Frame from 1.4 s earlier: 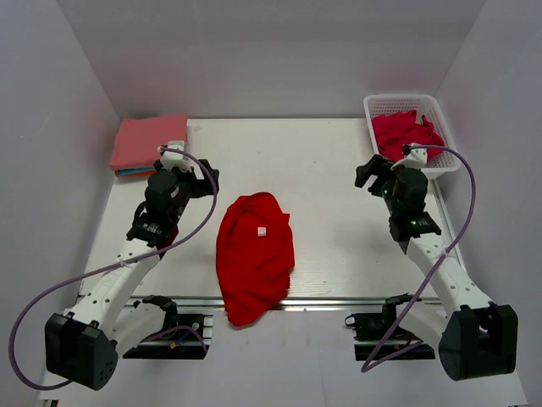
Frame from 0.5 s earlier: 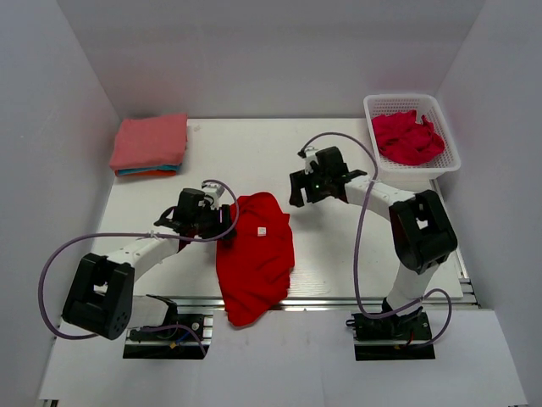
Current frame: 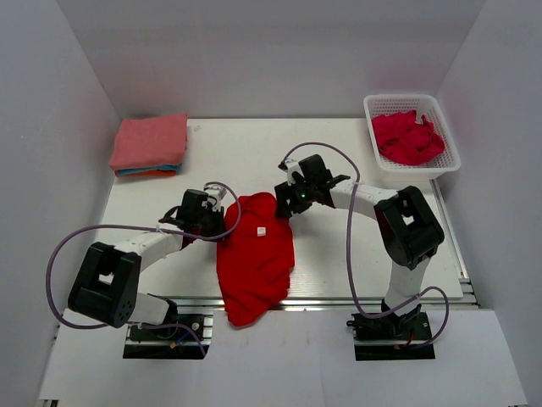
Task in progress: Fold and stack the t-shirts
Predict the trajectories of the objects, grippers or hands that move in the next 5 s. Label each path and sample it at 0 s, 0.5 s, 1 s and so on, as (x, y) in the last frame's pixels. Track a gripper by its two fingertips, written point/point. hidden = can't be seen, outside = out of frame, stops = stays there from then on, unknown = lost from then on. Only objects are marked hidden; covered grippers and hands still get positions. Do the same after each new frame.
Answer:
red t-shirt: (254, 257) (256, 212) (258, 167) (261, 119) (261, 103) (270, 90) (260, 113) (267, 116) (265, 161) (271, 184) (273, 185)
robot's left gripper: (229, 235)/(229, 235) (229, 218)/(229, 218) (223, 153)/(223, 153) (178, 62)/(178, 62) (160, 46)/(160, 46) (152, 38)/(152, 38) (164, 54)/(164, 54) (151, 71)/(151, 71) (165, 89)/(165, 89) (217, 134)/(217, 134) (223, 118)/(223, 118)
robot's right gripper: (275, 216)/(288, 209) (274, 211)/(274, 211) (294, 149)/(294, 149) (343, 43)/(343, 43) (366, 18)/(366, 18) (385, 16)/(385, 16) (361, 49)/(361, 49) (385, 55)/(385, 55) (369, 88)/(369, 88) (331, 129)/(331, 129) (322, 124)/(322, 124)

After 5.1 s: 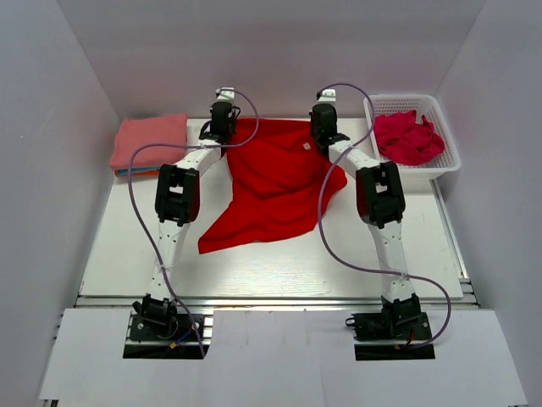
red t-shirt: (273, 185) (273, 186) (274, 186) (274, 187) (274, 187) (274, 186) (276, 184) (275, 180) (277, 150) (296, 139) (292, 127)
robot's left gripper: (218, 122)/(228, 122) (196, 126)/(220, 126) (207, 165)/(231, 166) (226, 224)/(245, 226) (224, 223)/(233, 224) (229, 221)/(229, 221) (229, 202)/(229, 202) (230, 193)/(230, 193) (211, 117)/(211, 117) (156, 52)/(156, 52) (83, 56)/(83, 56)
robot's right gripper: (320, 125)/(322, 125) (315, 119)/(338, 118) (316, 165)/(340, 165) (320, 199)/(343, 201) (317, 203)/(340, 204) (313, 212)/(336, 213) (306, 220)/(323, 220) (312, 207)/(312, 207) (346, 119)/(346, 119) (399, 32)/(399, 32) (457, 34)/(457, 34)

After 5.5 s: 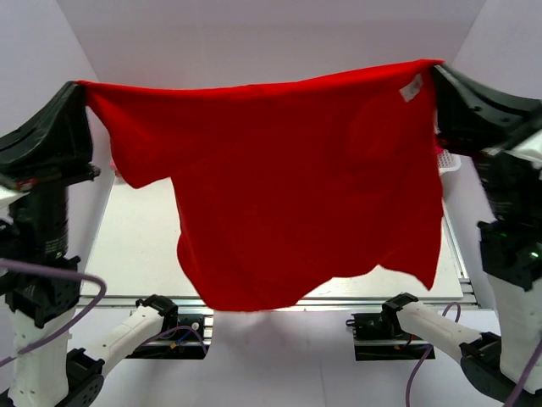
red t-shirt: (286, 178) (268, 213) (265, 200) (267, 190) stops
robot's left gripper: (78, 76)/(78, 76) (187, 103)/(187, 103) (205, 112)/(205, 112) (210, 112)/(230, 109) (212, 109)/(235, 108) (253, 189)/(274, 198) (256, 265)/(273, 277) (258, 274)/(262, 276) (255, 267)/(255, 267) (258, 260)/(258, 260) (257, 259)/(257, 259)
robot's right gripper: (433, 58)/(433, 58) (345, 117)/(345, 117) (332, 123)/(332, 123) (326, 112)/(339, 114) (318, 116)/(342, 115) (330, 156)/(354, 162) (335, 158)/(359, 165) (336, 159)/(360, 167) (348, 196)/(372, 204) (345, 220)/(368, 227) (347, 222)/(347, 222)

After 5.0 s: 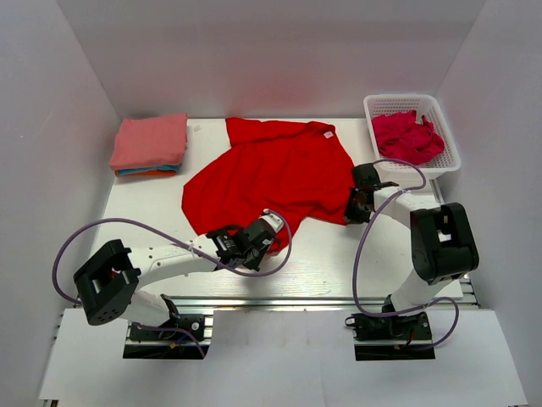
red t-shirt: (268, 187) (268, 177) (294, 159) (308, 149) (297, 151) (310, 164) (302, 183) (313, 215) (289, 190) (285, 162) (286, 118)
robot's left gripper: (257, 259)/(257, 259) (252, 219)/(252, 219) (209, 157)/(209, 157) (140, 119)/(140, 119) (103, 102)/(103, 102) (70, 104)/(70, 104) (85, 102)/(85, 102) (210, 120)/(210, 120) (204, 114)/(204, 114) (184, 91)/(184, 91) (121, 78)/(121, 78)
robot's right gripper: (347, 222)/(347, 222) (352, 182)/(352, 182) (406, 99)/(406, 99) (495, 18)/(495, 18) outside outside outside (425, 75)/(425, 75) (392, 86)/(392, 86) (404, 60)/(404, 60) (482, 11)/(482, 11)

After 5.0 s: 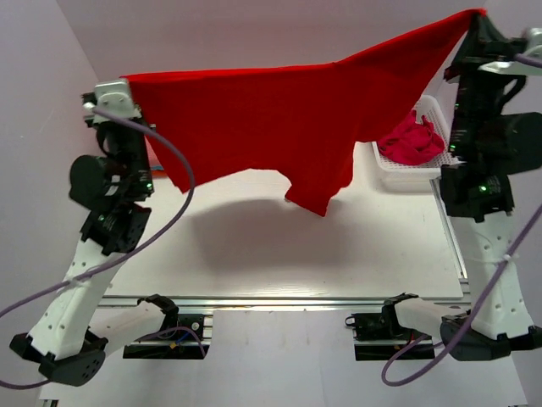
red t-shirt: (286, 117) (294, 142) (301, 175) (295, 186) (286, 183) (280, 181) (279, 184) stops
robot's left gripper: (121, 78)/(121, 78) (74, 88)/(74, 88) (69, 101)/(69, 101) (142, 109)/(142, 109) (173, 118)/(173, 118) (184, 109)/(184, 109) (187, 110)/(207, 109) (188, 97)/(213, 98) (188, 177)/(213, 174) (183, 213)/(206, 204) (185, 220)/(207, 209)
robot's right gripper: (482, 11)/(482, 11) outside outside (437, 43)/(437, 43) (389, 76)/(389, 76) (361, 76)/(361, 76) (338, 91)/(354, 88) (333, 86)/(358, 82) (319, 172)/(342, 173) (328, 202)/(351, 209) (339, 201)/(361, 209)

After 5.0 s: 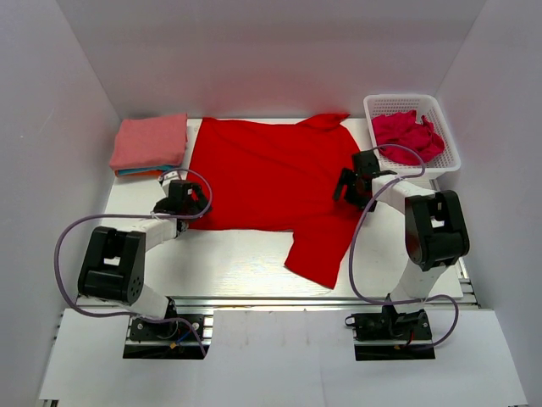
red t-shirt: (279, 186) (279, 194) (279, 194) (279, 194) (279, 194) (279, 194) (279, 194) (277, 186) (275, 177) (273, 170) (271, 167)
robot's left gripper: (185, 219)/(206, 208) (184, 238)/(206, 225) (170, 248)/(191, 231) (184, 243)/(184, 243) (183, 241)/(183, 241) (183, 240)/(183, 240) (183, 238)/(183, 238) (186, 220)/(186, 220) (185, 192)/(185, 192) (185, 169)/(185, 169) (189, 167)/(189, 167)
robot's right gripper: (338, 201)/(360, 208) (339, 205)/(364, 209) (330, 196)/(355, 198) (333, 211)/(358, 213) (310, 259)/(335, 250) (316, 291)/(332, 282) (323, 285)/(323, 285) (317, 233)/(317, 233) (325, 185)/(325, 185) (334, 163)/(334, 163) (335, 147)/(335, 147)

